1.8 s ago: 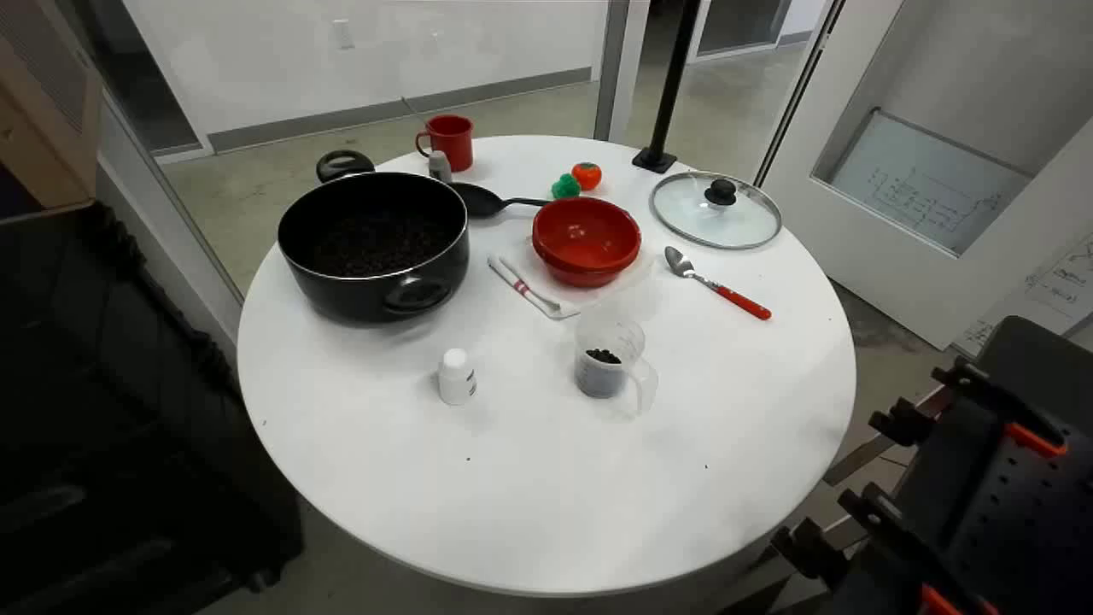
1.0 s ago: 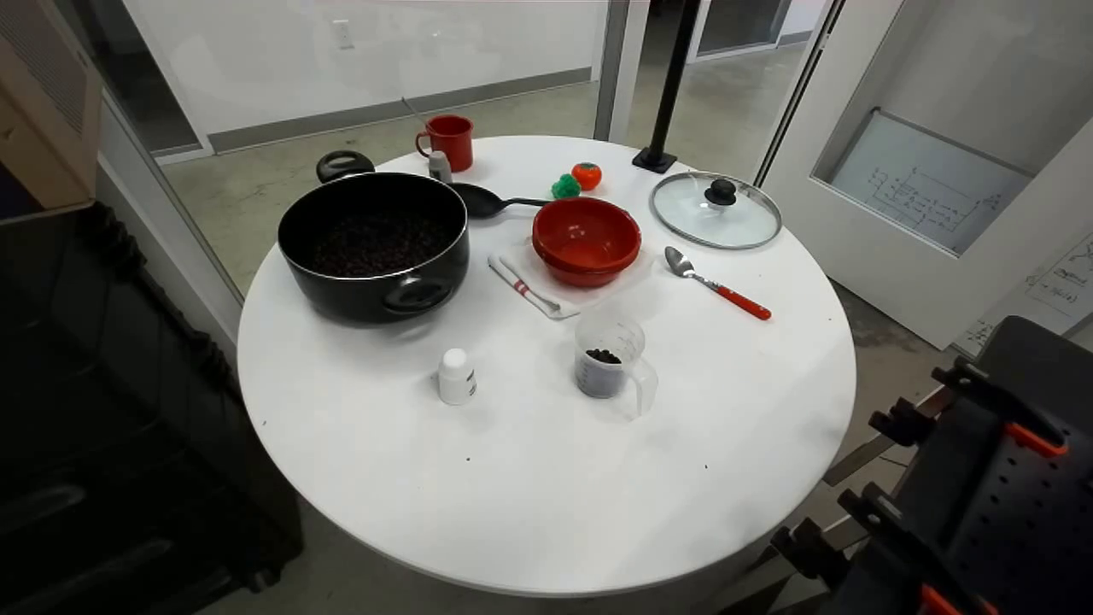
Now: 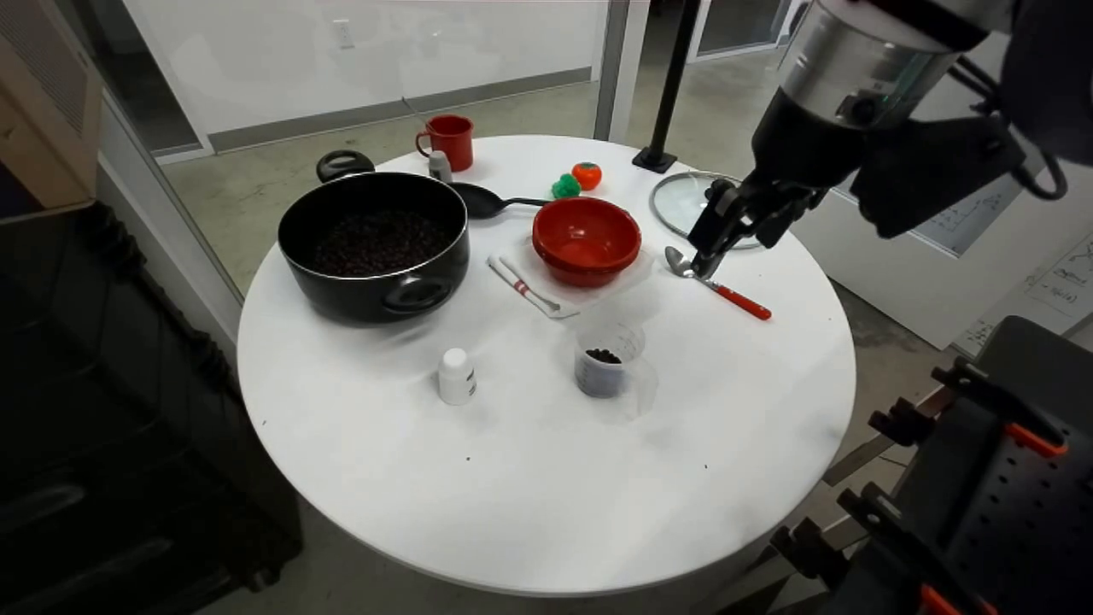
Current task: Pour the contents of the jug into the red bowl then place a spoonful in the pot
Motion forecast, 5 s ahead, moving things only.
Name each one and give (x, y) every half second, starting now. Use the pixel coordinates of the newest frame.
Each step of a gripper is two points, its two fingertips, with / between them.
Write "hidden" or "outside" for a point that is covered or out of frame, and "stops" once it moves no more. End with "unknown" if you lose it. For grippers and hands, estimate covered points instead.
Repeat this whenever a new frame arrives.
gripper: (758, 241)/(699, 272) (721, 329)/(662, 364) (682, 347)/(627, 387) (674, 354)/(624, 393) (655, 375)/(623, 399) (637, 385)/(628, 390) (643, 377)/(630, 385) (662, 361)/(620, 388) (685, 365)/(629, 400) (692, 389)/(648, 417) (675, 411)/(662, 420)

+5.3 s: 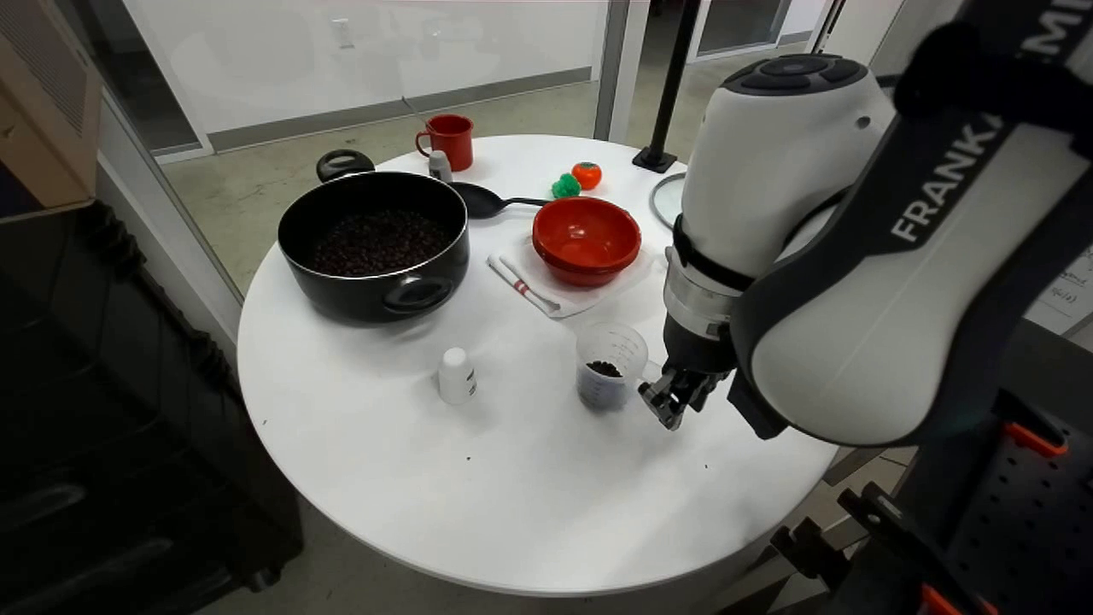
clear plastic measuring jug: (613, 367) (613, 367) (613, 367) (613, 367) (611, 366) (610, 366) (610, 366) (610, 364) (612, 355) (619, 326) (624, 251)
gripper: (689, 408)/(667, 425) (722, 369)/(679, 416) (702, 354)/(659, 406) (686, 368)/(659, 402) (668, 376)/(657, 390) (675, 367)/(652, 399) (684, 357)/(650, 411) (669, 357)/(647, 398) (661, 364)/(652, 379) (665, 340)/(654, 352) (675, 263)/(658, 271)

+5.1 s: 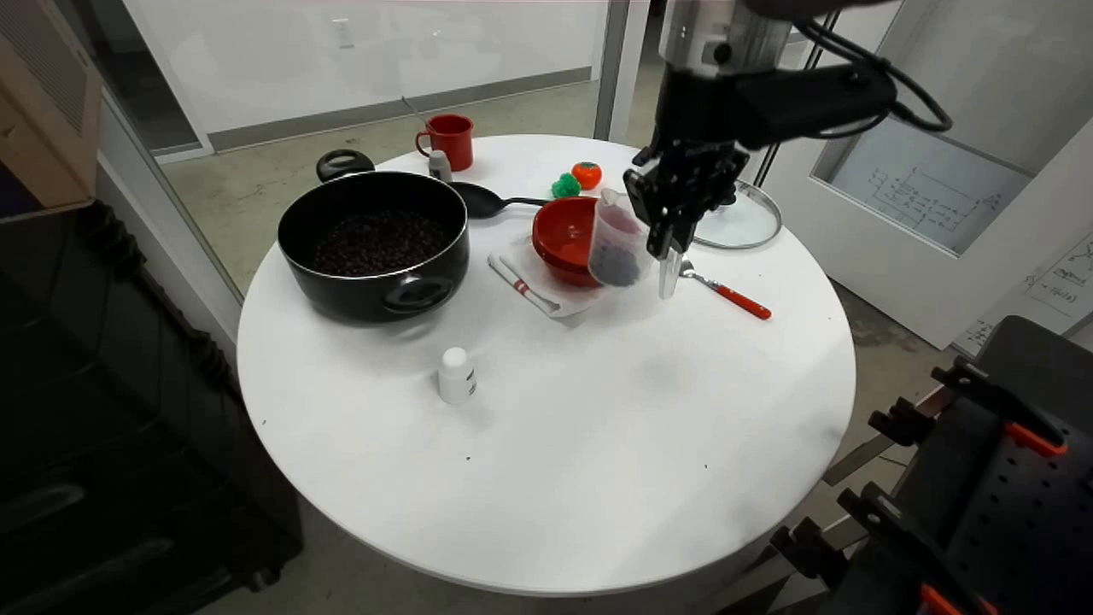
clear plastic measuring jug: (625, 241) (615, 197) (605, 178) (593, 194) (600, 211) (590, 209) (582, 193) (578, 189) (576, 186) (579, 160) (576, 144)
gripper: (675, 249)/(657, 256) (659, 158)/(638, 159) (634, 172)/(612, 171) (622, 178)/(602, 172) (628, 191)/(608, 185) (622, 201)/(602, 193) (609, 165)/(590, 155) (602, 166)/(584, 157) (604, 152)/(585, 145) (610, 115)/(591, 109) (608, 104)/(589, 100)

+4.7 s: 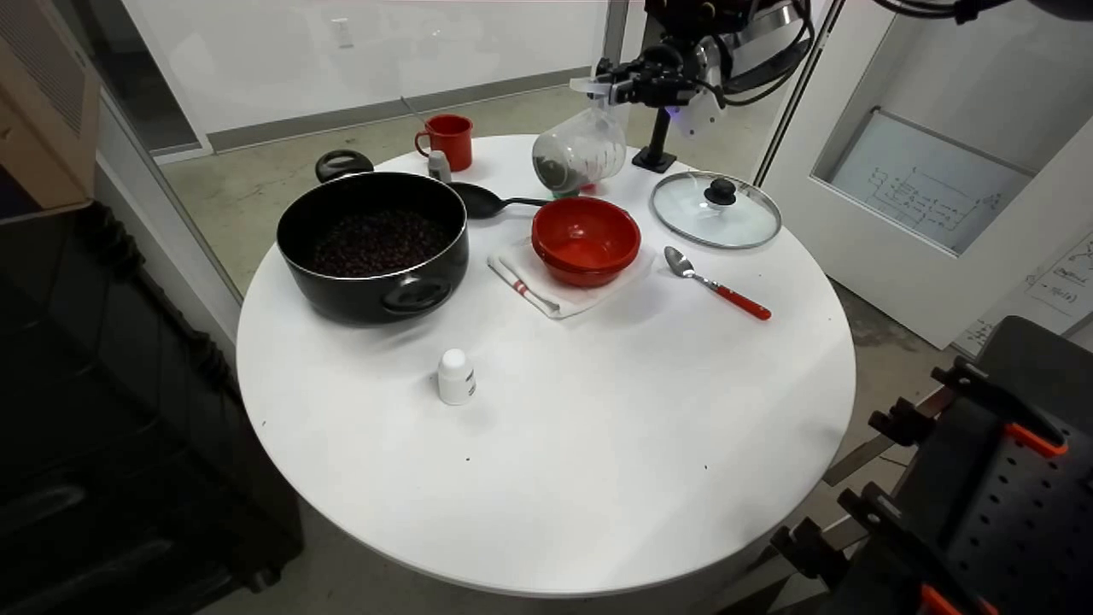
clear plastic measuring jug: (581, 147) (573, 141) (570, 132) (577, 140) (577, 138) (577, 133) (577, 135) (580, 127) (584, 119) stops
gripper: (612, 107)/(593, 101) (603, 101)/(585, 97) (601, 89)/(583, 88) (604, 97)/(587, 97) (604, 95)/(586, 96) (604, 92)/(587, 93) (603, 92)/(586, 94) (608, 78)/(591, 81) (611, 77)/(594, 81) (613, 72)/(596, 76) (613, 69)/(596, 73)

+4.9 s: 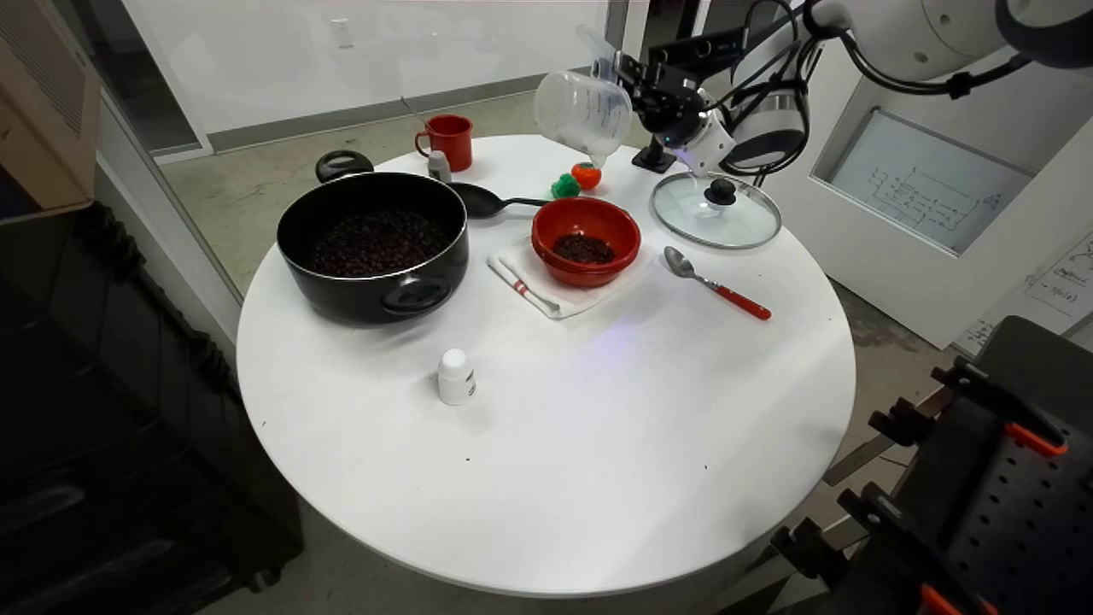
clear plastic measuring jug: (584, 109) (585, 121) (585, 132) (588, 183) (613, 242) (657, 268) (675, 278) (652, 299) (622, 322) (614, 335) (630, 325)
gripper: (613, 70)/(597, 75) (614, 64)/(597, 68) (614, 67)/(596, 71) (596, 139)/(577, 143) (624, 198)/(603, 200) (680, 235)/(658, 237) (703, 257)/(682, 263) (686, 289)/(667, 296) (659, 321)/(641, 329) (669, 369)/(653, 380) (688, 378)/(672, 388)

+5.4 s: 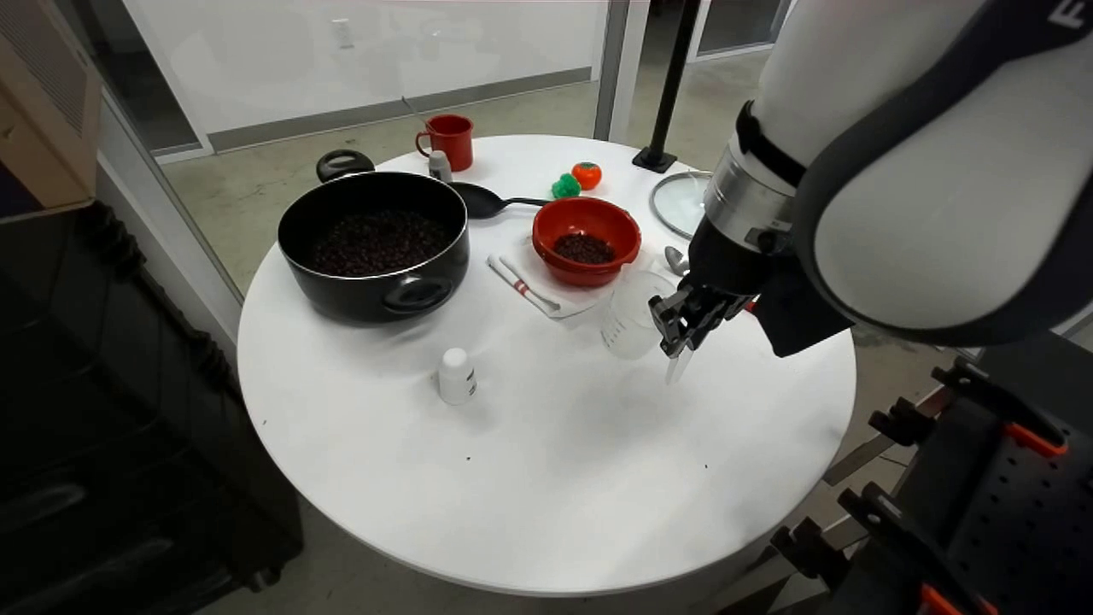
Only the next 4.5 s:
gripper: (684, 345)/(666, 352) (691, 344)/(674, 351) (706, 346)/(666, 361) (752, 320)/(687, 340) (808, 240)/(747, 263) (807, 173)/(755, 199) (802, 192)/(762, 216) (794, 192)/(757, 216) (802, 222)/(771, 252) (792, 258)/(768, 292)

